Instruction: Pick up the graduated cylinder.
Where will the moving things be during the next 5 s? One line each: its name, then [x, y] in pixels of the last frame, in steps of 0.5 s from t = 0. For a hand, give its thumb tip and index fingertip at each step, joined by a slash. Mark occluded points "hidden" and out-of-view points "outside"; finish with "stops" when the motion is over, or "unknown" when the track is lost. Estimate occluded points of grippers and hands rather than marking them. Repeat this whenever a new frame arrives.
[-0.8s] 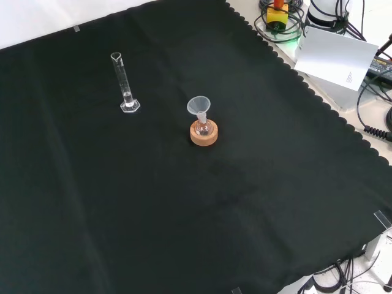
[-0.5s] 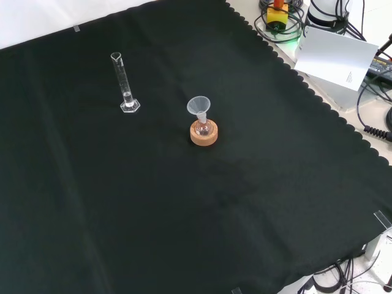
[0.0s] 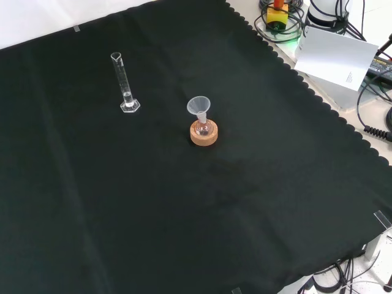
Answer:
five-fingered robot hand: outside outside outside [148, 10]/[116, 0] [141, 12]/[108, 0] [135, 16]/[101, 3] [138, 31]/[100, 19] [140, 47]/[99, 35] [140, 60]/[100, 52] [138, 70]/[100, 65] [136, 76]/[101, 72]

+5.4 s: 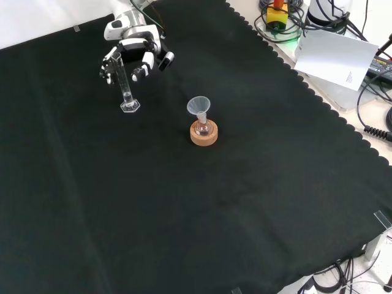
clear glass graduated cylinder: [124, 83] [124, 83] [124, 83] [125, 83] [127, 83] [128, 83] [128, 83] [128, 83] [128, 82] [127, 82] [130, 75]
five-fingered robot hand: [134, 78]/[102, 75] [133, 79]/[102, 77] [132, 79]/[101, 79] [132, 82]/[104, 83] [131, 86]/[108, 87] [132, 86]/[106, 87] [133, 85]/[104, 86] [133, 84]/[104, 84] [133, 83]/[106, 84] [133, 83]/[110, 85] [132, 77]/[116, 80]

